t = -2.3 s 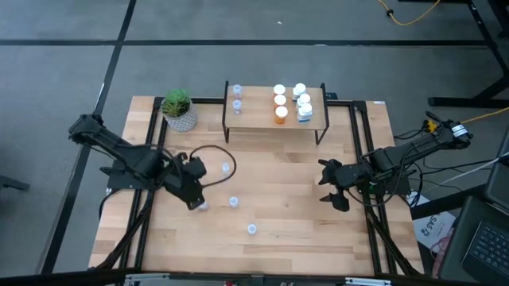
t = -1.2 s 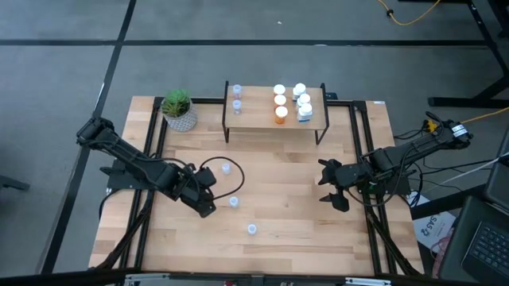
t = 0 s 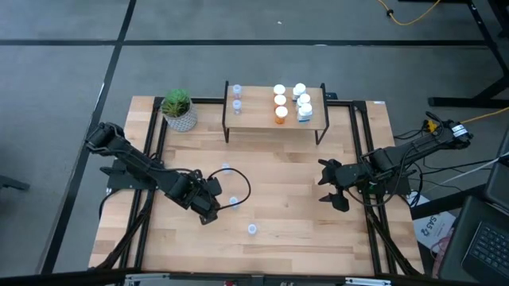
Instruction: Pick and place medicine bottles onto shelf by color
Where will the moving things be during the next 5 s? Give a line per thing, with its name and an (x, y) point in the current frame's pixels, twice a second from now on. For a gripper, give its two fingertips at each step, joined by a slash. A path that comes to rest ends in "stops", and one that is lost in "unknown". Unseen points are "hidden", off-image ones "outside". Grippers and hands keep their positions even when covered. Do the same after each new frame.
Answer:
robot's left gripper: (210, 192)/(214, 202) (210, 192)/(214, 202) (205, 193)/(208, 204) (201, 200)/(203, 211) (199, 197)/(202, 209) (201, 196)/(203, 207) (201, 195)/(204, 206) stops

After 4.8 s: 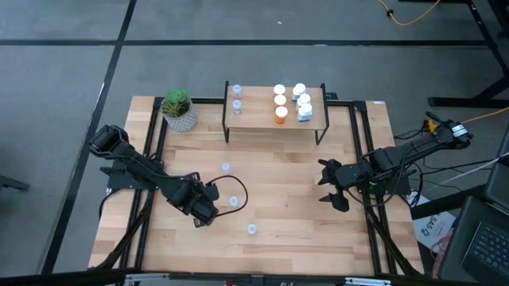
robot's left gripper: (204, 193)/(207, 204) (204, 194)/(207, 204) (201, 194)/(204, 205) (201, 196)/(204, 207) (203, 197)/(206, 208) (203, 197)/(206, 208) (202, 196)/(205, 207) (202, 197)/(205, 208) (203, 199)/(205, 207) (215, 197)/(216, 203) (238, 139)/(240, 145)

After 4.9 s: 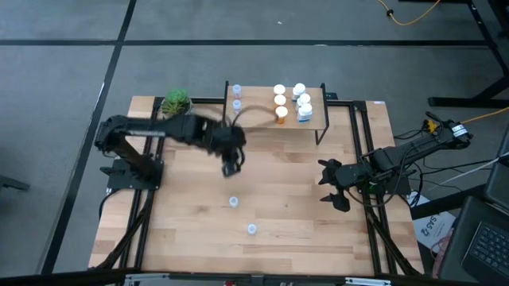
robot's left gripper: (237, 149)/(238, 155) (242, 123)/(244, 128) (234, 113)/(236, 117) (234, 110)/(237, 115) (235, 112)/(238, 116) (233, 109)/(237, 117) (235, 107)/(240, 114) (235, 103)/(239, 111) (224, 119)/(228, 127) (230, 112)/(234, 119) (221, 115)/(225, 123)

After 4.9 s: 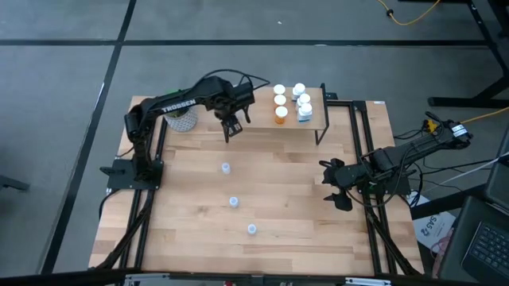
robot's left gripper: (224, 114)/(228, 121) (218, 126)/(222, 135) (194, 159)/(197, 167) (204, 175)/(204, 182) (223, 168)/(222, 175) (213, 167)/(212, 173) (206, 164)/(205, 170) stops
robot's right gripper: (324, 200)/(323, 184) (323, 200)/(323, 184) (322, 199)/(323, 185) (311, 194)/(314, 181) (309, 192)/(312, 179) (308, 190)/(311, 177) (307, 187)/(311, 174) (306, 184)/(311, 170) (294, 193)/(293, 177) (263, 195)/(262, 176) (237, 186)/(239, 168)

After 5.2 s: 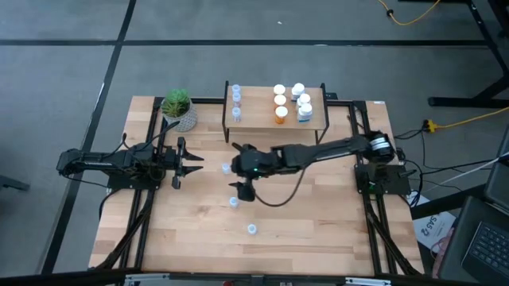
small pale blue bottle: (226, 168) (226, 168) (226, 168) (226, 168) hidden hidden hidden hidden (257, 94) (257, 95) hidden
robot's right gripper: (230, 184)/(232, 167) (223, 177)/(226, 161) (223, 172)/(228, 157) (224, 172)/(228, 158) (224, 171)/(226, 165) (226, 171)/(228, 164) (245, 126)/(248, 119) (260, 90)/(265, 84) (255, 94)/(260, 89) stops

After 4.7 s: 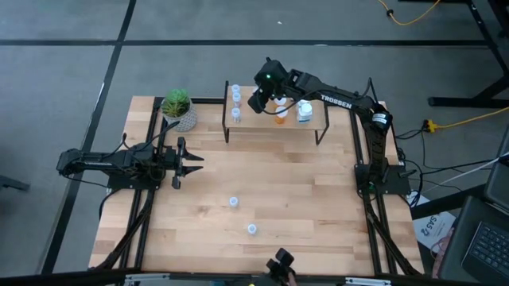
robot's right gripper: (254, 94)/(260, 88) (252, 88)/(258, 82) (235, 154)/(237, 145) (234, 203)/(234, 192) (218, 216)/(218, 204) (227, 213)/(227, 196) (234, 207)/(236, 191) (232, 208)/(234, 192) (232, 205)/(234, 193) (226, 199)/(228, 192) (241, 143)/(245, 136)

